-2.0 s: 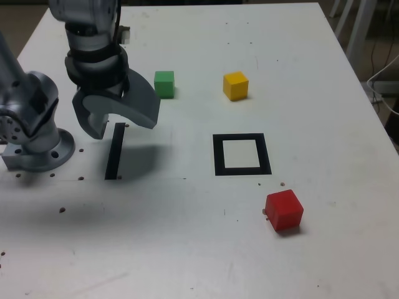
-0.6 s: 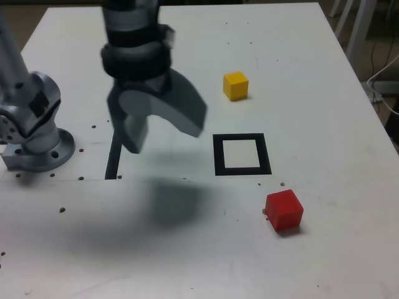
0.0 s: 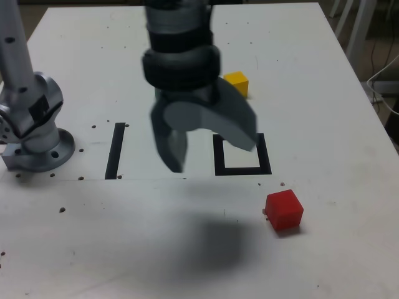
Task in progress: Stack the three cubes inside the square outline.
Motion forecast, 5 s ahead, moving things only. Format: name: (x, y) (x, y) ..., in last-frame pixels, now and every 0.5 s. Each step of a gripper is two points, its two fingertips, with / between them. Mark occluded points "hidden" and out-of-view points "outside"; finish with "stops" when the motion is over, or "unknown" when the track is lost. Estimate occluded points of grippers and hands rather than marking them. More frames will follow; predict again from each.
red cube: (284, 210) (284, 210) (284, 210) (284, 210) (284, 210) (284, 210) (284, 210) (280, 206) (269, 197) (252, 155) (235, 133)
gripper: (254, 162)/(184, 160) (303, 187)/(230, 188) (315, 196)/(250, 200) (318, 198)/(259, 203) (315, 200)/(261, 207) (308, 203)/(261, 210) (303, 208)/(262, 214) (295, 211)/(265, 216) (275, 205)/(257, 208) (256, 146)/(238, 149) (238, 131)/(222, 132)

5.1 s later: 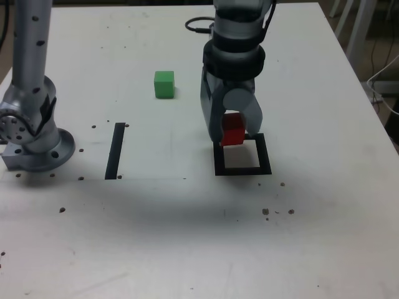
red cube: (231, 129) (241, 136) (246, 144) stops
gripper: (239, 133)/(223, 134) (248, 140)/(232, 141) (261, 148)/(237, 150) (277, 148)/(234, 149) (278, 131)/(223, 134) (268, 84)/(217, 94) (264, 66)/(220, 76) (260, 78)/(220, 83) (245, 84)/(220, 87) (243, 88)/(223, 91) (235, 90)/(224, 92)

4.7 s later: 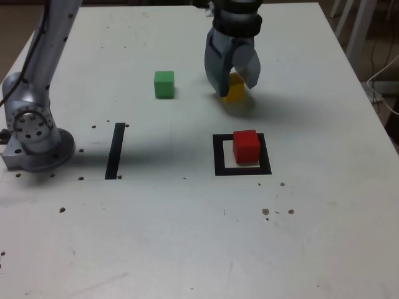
yellow cube: (233, 88) (231, 87) (235, 95) (239, 102) (242, 116) (245, 123) (247, 125) (247, 129) stops
gripper: (239, 90)/(223, 92) (234, 89)/(225, 90) (239, 81)/(229, 83) (243, 102)/(231, 103) (244, 123)/(231, 123) (251, 127)/(238, 128) (255, 129)/(237, 130) (263, 132)/(237, 133) (289, 130)/(233, 131) (281, 99)/(222, 104) (244, 73)/(190, 77)

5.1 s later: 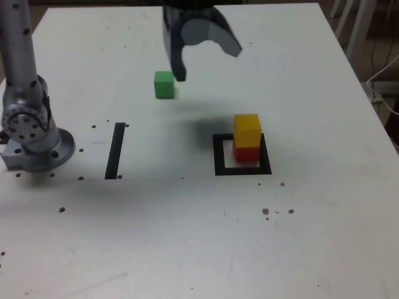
green cube: (164, 85) (164, 85) (164, 85) (164, 85) (164, 85) (165, 84) (167, 82) (173, 71) (190, 63) (208, 65) (223, 73)
gripper: (235, 69)/(183, 73) (201, 64)/(152, 62) (185, 72)/(139, 66) (186, 81)/(143, 75) (184, 89)/(152, 87) (173, 90)/(157, 89) (168, 88)/(160, 88) (174, 77)/(165, 76) (195, 68)/(186, 67) (211, 71)/(201, 71) (224, 82)/(214, 81)

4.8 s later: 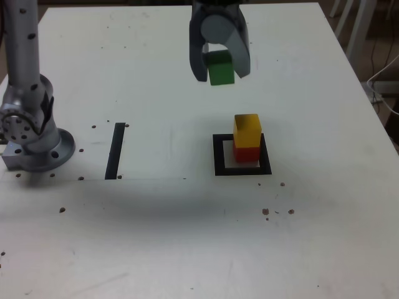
green cube: (220, 68) (229, 83) (238, 92) (243, 97) (244, 102) (247, 107) (248, 109) (246, 109) (248, 110) stops
gripper: (223, 76)/(212, 75) (228, 93)/(218, 92) (239, 98)/(228, 97) (244, 103)/(233, 102) (242, 109)/(232, 108) (246, 115)/(236, 114) (251, 115)/(236, 114) (262, 118)/(234, 115) (266, 120)/(234, 116) (288, 119)/(231, 112) (289, 116)/(231, 110)

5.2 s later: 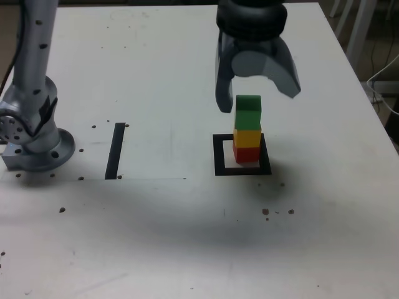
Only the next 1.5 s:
gripper: (290, 107)/(230, 102) (239, 97)/(178, 91) (183, 117)/(126, 108) (162, 144)/(106, 134)

